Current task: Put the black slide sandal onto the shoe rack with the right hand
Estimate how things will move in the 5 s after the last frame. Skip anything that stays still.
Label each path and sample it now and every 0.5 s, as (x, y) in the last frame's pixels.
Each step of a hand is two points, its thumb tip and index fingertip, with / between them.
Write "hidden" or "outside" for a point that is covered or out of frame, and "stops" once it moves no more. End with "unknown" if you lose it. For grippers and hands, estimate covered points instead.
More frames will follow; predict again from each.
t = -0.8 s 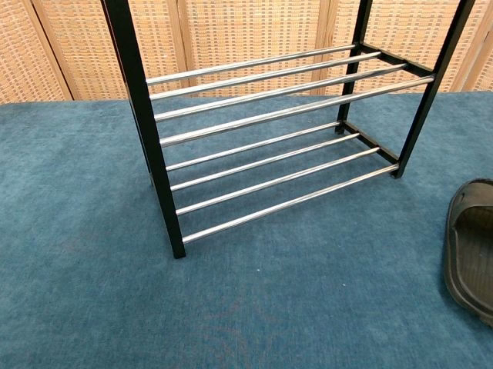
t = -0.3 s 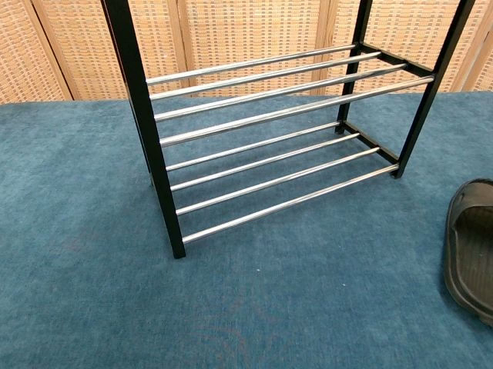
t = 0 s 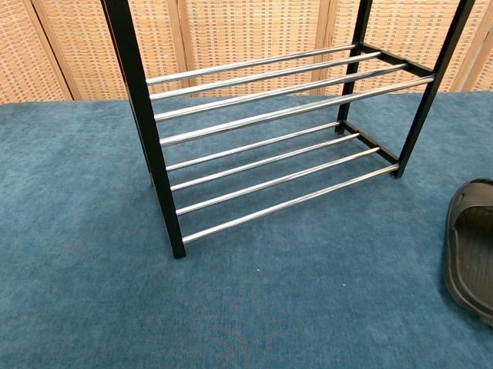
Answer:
black slide sandal: (488, 253) (488, 253) (488, 253) (490, 236) (491, 224) (491, 223) (491, 223) (491, 222) (491, 220) (486, 221) (467, 214)
right robot hand: outside (491, 276)/(426, 251) (458, 268)/(408, 266) outside outside outside outside outside outside outside outside

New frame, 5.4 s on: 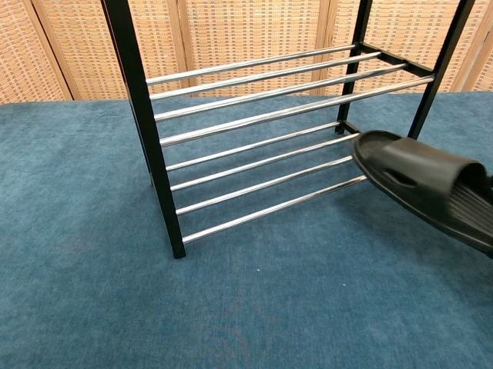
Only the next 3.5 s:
black slide sandal: (439, 195) (365, 172) (338, 157) (333, 156) (322, 152) (309, 157) stops
right robot hand: (488, 254)/(483, 189) (388, 217)/(399, 164) (347, 197)/(371, 151) (335, 192)/(364, 150) (322, 185)/(354, 142) (313, 184)/(345, 136) (331, 189)/(360, 134) (384, 199)/(391, 137)

